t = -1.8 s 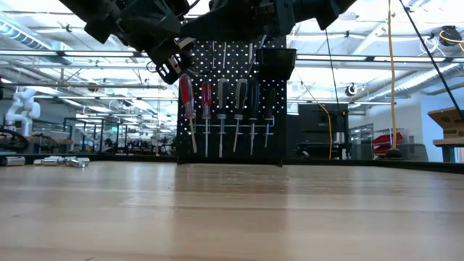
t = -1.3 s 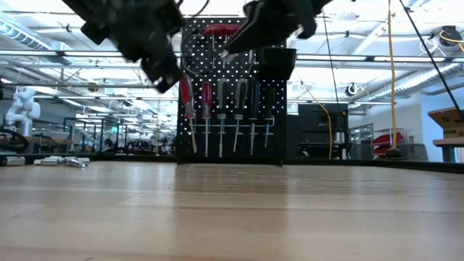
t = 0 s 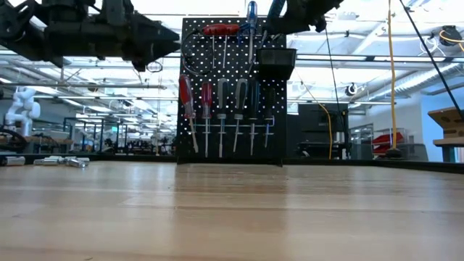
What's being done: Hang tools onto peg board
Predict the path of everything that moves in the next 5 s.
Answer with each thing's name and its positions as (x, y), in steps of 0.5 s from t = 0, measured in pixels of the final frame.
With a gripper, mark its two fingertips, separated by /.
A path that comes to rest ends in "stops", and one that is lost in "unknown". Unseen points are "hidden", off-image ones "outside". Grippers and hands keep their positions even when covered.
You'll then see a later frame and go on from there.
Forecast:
long silver socket: (75, 163) (75, 163) (75, 163) (75, 163) (75, 163) (75, 163) (75, 163) (75, 163) (82, 163) (89, 161) (132, 105)
short silver socket: (83, 161) (83, 161) (83, 161) (83, 161) (83, 161) (83, 161) (86, 161) (89, 162) (105, 162) (115, 162) (115, 162)
robot's left gripper: (181, 45)/(180, 37) (169, 38)/(165, 28) (118, 114)/(115, 111) (111, 133)/(118, 131) (66, 148)/(79, 148) (67, 155)/(81, 156) (72, 161)/(86, 162) (70, 167)/(84, 169) (77, 169)/(83, 170) (81, 166)/(84, 166) (132, 119)/(134, 117)
robot's right gripper: (273, 33)/(276, 34) (272, 34)/(278, 36) (270, 30)/(268, 38) (257, 33)/(254, 40) stops

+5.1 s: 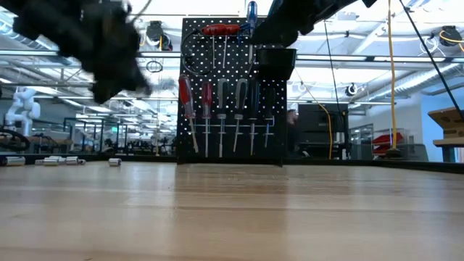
long silver socket: (143, 91) (186, 21) (197, 11) (201, 14) (205, 17) (249, 23) (274, 40) (273, 46) hidden hidden hidden
robot's left gripper: (150, 92)/(151, 89) (185, 30)/(184, 27) (201, 14)/(200, 10) (205, 17)/(204, 13) (205, 21)/(204, 14) (178, 89)/(184, 88) (166, 100)/(174, 100) (167, 101)/(174, 101) (168, 105)/(175, 104) (137, 137)/(146, 135) (133, 147)/(138, 147)
robot's right gripper: (254, 35)/(250, 42) (214, 0)/(211, 14) outside outside/(200, 0) outside (257, 1)/(259, 3) (273, 36)/(276, 36) (269, 34)/(275, 36) (265, 29)/(276, 34) (260, 20)/(260, 36) (251, 69)/(248, 80)

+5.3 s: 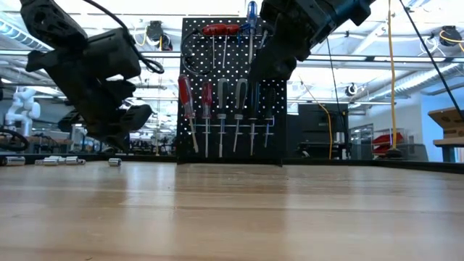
short silver socket: (115, 162) (115, 162) (116, 162) (116, 162) (117, 162) (121, 162) (160, 65) (190, 5) (202, 3) (210, 3) (223, 2)
robot's left gripper: (128, 148)/(130, 148) (119, 152)/(129, 152) (112, 157)/(127, 159) (116, 164)/(131, 166) (116, 166)/(128, 168) (122, 166)/(128, 167) (195, 78)/(194, 71) (197, 9)/outside (209, 4)/outside outside outside
robot's right gripper: (250, 68)/(248, 79) (250, 69)/(248, 80) (251, 69)/(248, 80) (251, 69)/(248, 80) (251, 69)/(248, 80) (251, 69)/(248, 80) (244, 45)/(237, 56) outside outside stops

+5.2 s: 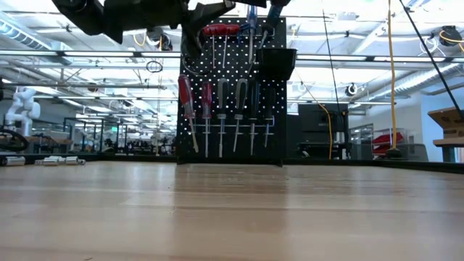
robot's left gripper: (234, 1)/outside outside (233, 7)/outside (214, 43)/(211, 27) (195, 44)/(197, 34) (183, 43)/(186, 40) (173, 38)/(176, 39) (153, 63)/(155, 61) (89, 120)/(100, 123) (76, 141)/(87, 147) (77, 164)/(89, 168)
robot's right gripper: outside (216, 1)/outside (217, 2)/(218, 1) (236, 19)/(238, 16) (267, 22)/(270, 22) (265, 43)/(267, 43) (264, 43)/(271, 45) (253, 15)/(258, 24) (242, 4)/(237, 14) (241, 5)/(236, 15) (243, 9)/(237, 19)

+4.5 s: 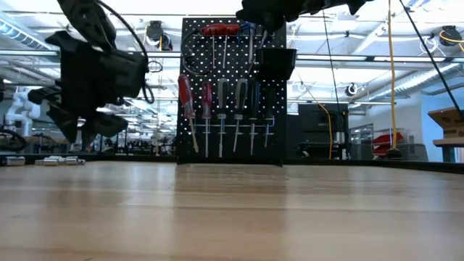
silver socket extension: (75, 161) (82, 161) (103, 162) (119, 162) (125, 162) (125, 162) (123, 162) (121, 162) (122, 163) (160, 96) hidden
robot's left gripper: (76, 141)/(87, 147) (77, 164)/(89, 168) (142, 160)/(151, 160) (134, 148)/(143, 149) (142, 136)/(144, 142) (140, 142)/(136, 148) (129, 151)/(124, 156) (118, 169)/(111, 172) (124, 168)/(123, 169) (164, 114)/(162, 114) (203, 2)/(201, 2)
robot's right gripper: (241, 5)/(236, 15) (243, 9)/(237, 19) (242, 8)/(237, 18) (243, 9)/(238, 19) (243, 9)/(238, 19) (243, 9)/(238, 19) (243, 9)/(238, 19) (243, 9)/(238, 19) (243, 10)/(238, 20) (245, 16)/(240, 26) (234, 37)/(231, 49)

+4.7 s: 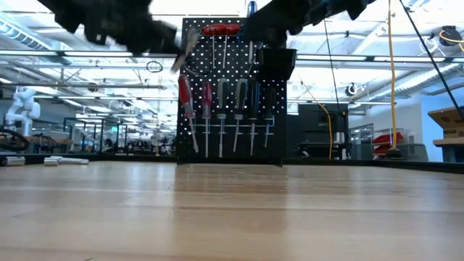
silver socket extension: (185, 51) hidden hidden hidden hidden (218, 0) (219, 0) (220, 1) hidden (278, 22) (277, 39)
robot's left gripper: (189, 54)/(187, 54) outside outside outside outside outside outside outside (204, 21)/(204, 24) (193, 13)/(192, 15) (193, 14)/(193, 17)
robot's right gripper: (244, 24)/(240, 36) (224, 23)/(220, 35) outside outside outside outside outside outside outside (269, 13)/(271, 14) (268, 31)/(271, 32)

